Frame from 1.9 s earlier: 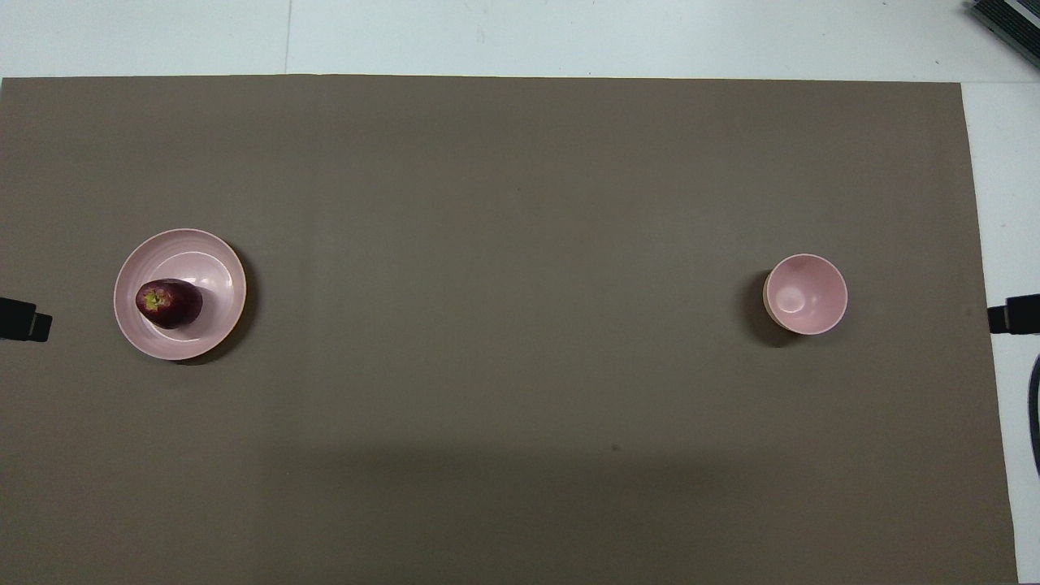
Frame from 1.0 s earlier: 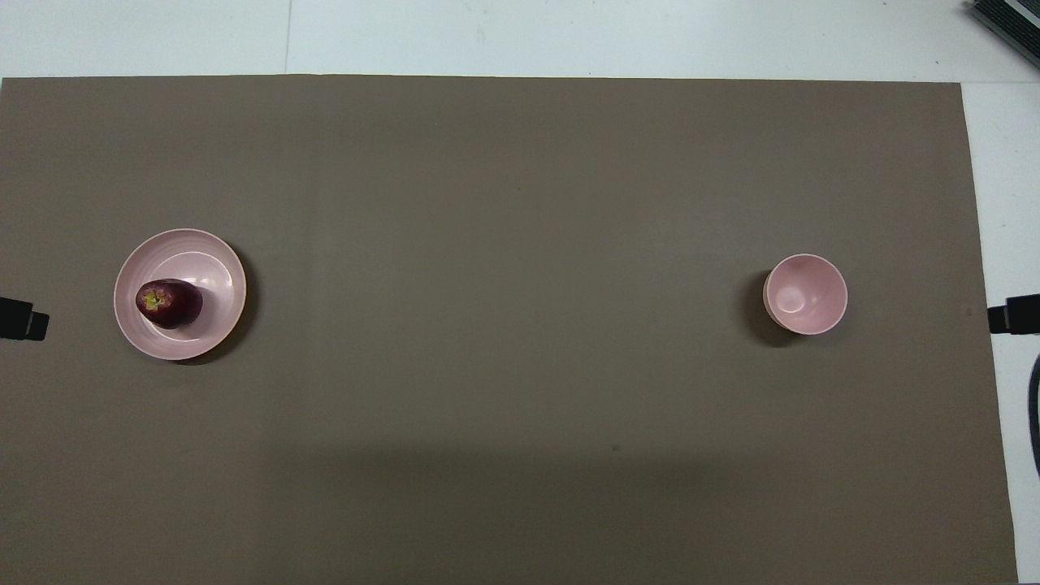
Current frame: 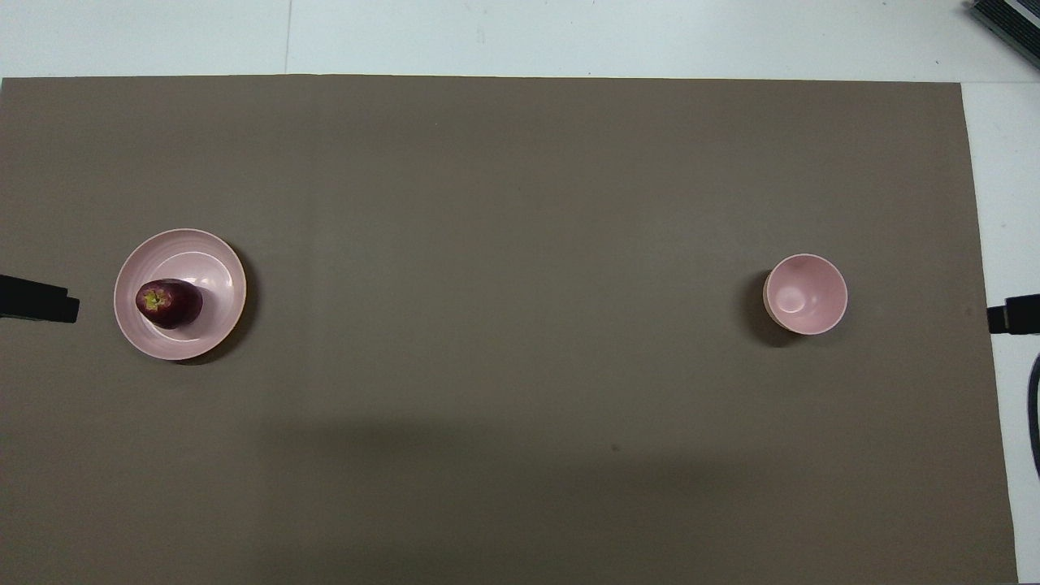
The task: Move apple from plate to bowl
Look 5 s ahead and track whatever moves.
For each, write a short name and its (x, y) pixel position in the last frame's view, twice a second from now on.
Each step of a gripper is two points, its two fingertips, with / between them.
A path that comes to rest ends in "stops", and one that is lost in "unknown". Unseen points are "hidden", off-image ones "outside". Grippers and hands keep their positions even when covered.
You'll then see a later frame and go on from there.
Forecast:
dark red apple: (169, 302) (169, 302) (169, 302) (169, 302) (169, 302) (171, 304) (222, 289) (344, 286) (451, 299) (551, 304) (597, 290)
robot's left gripper: (65, 308)/outside (141, 286)/(59, 277) (155, 283)/(84, 271) (184, 284)/(122, 276) (187, 294)/(130, 287) (184, 296)/(139, 289) (231, 274)/(187, 273) (355, 266)/(316, 276) (460, 283)/(424, 296) (554, 284)/(517, 300) (603, 269)/(564, 289)
robot's right gripper: outside/(999, 321) outside/(999, 321) outside/(999, 321) outside/(998, 321) outside/(998, 321) outside/(998, 322) outside/(1007, 329) outside/(966, 357) (928, 374)/(854, 348) (826, 376)/(766, 320) (745, 354)/(705, 275)

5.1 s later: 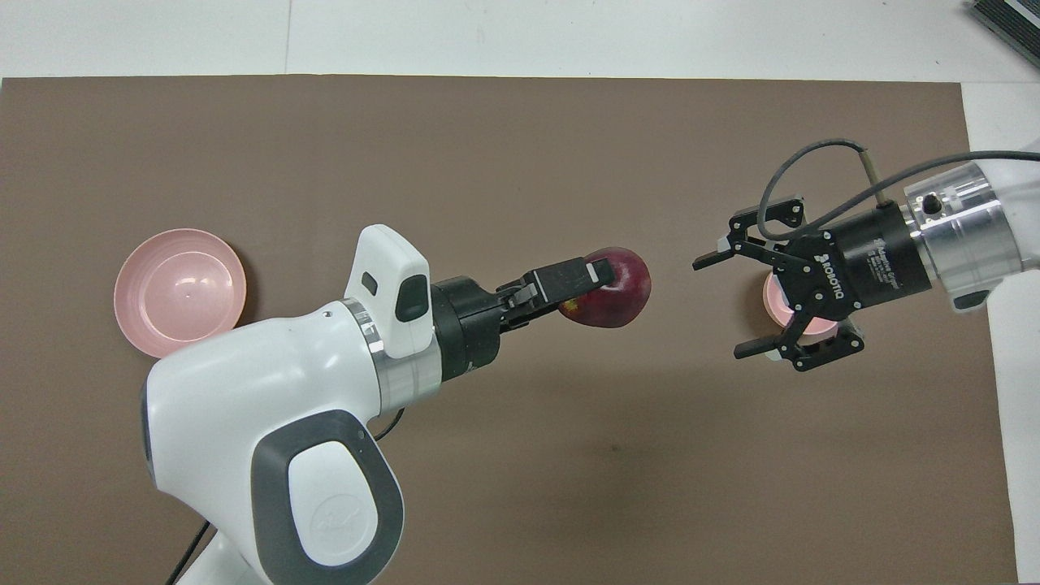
dark red apple: (605, 288) (606, 288) (606, 287) (604, 286) (603, 284) (602, 284) (602, 284) (621, 286) (679, 295) (742, 300) (788, 293)
robot's left gripper: (605, 267)/(567, 288) (607, 267)/(570, 289) (607, 267)/(569, 289) (603, 263)/(566, 286) (604, 264)/(567, 287) (602, 262)/(565, 286) (602, 263)/(565, 286) (593, 257)/(539, 283) (514, 271)/(455, 285) (337, 285)/(271, 291) (204, 258)/(125, 258)
robot's right gripper: (734, 349)/(695, 269) (711, 312)/(682, 225) (655, 312)/(624, 228) (627, 316)/(595, 232) (612, 325)/(577, 243) (602, 323)/(573, 256) (602, 323)/(574, 257) (605, 321)/(577, 255) (668, 312)/(637, 253) (753, 314)/(705, 287) (825, 279)/(774, 280)

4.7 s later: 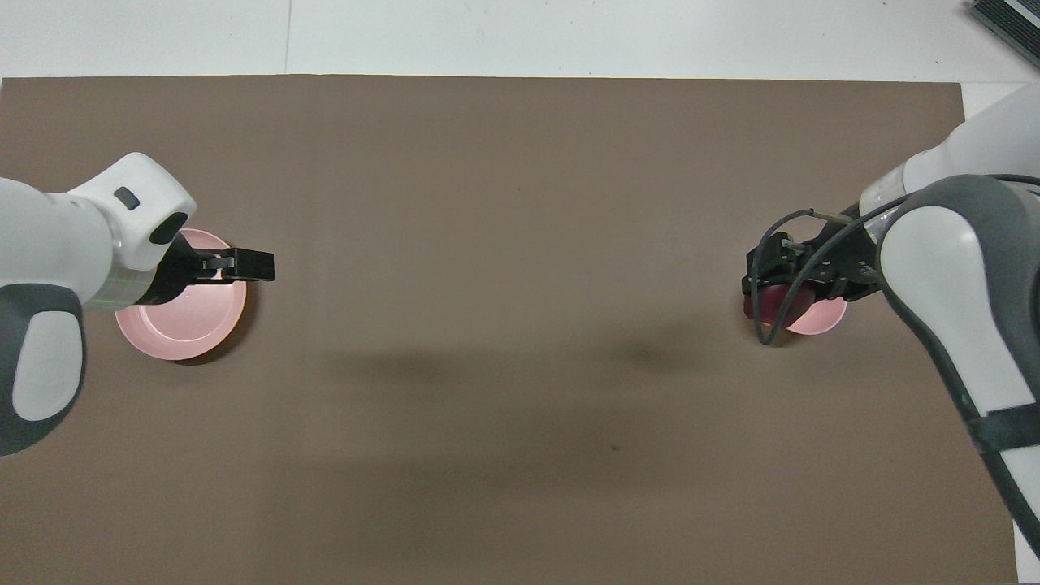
dark red apple: (778, 299) (797, 288) (816, 276) (810, 279) (807, 283) (806, 286) stops
robot's left gripper: (265, 268)/(192, 272) (121, 258)/(28, 252) (78, 268)/outside (76, 281)/outside (74, 283)/outside (70, 291)/outside (75, 294)/outside (75, 294)/outside (64, 293)/outside stops
robot's right gripper: (797, 299)/(747, 287) (827, 267)/(778, 274) (834, 270)/(788, 279) (829, 270)/(785, 280) (827, 277)/(784, 288) (826, 279)/(783, 289) (825, 276)/(782, 286) (818, 277)/(775, 285) (821, 278)/(778, 286) stops

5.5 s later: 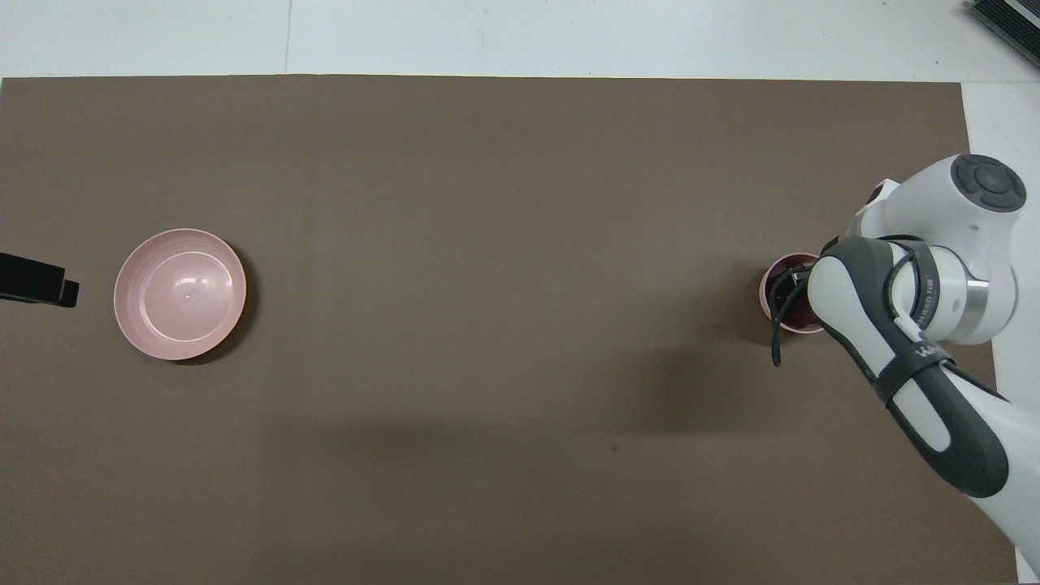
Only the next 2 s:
robot's right gripper: (828, 285)/(775, 294) (833, 272)/(775, 279) (871, 275)/(800, 277) (963, 306)/(876, 306) (1022, 322)/(925, 318)

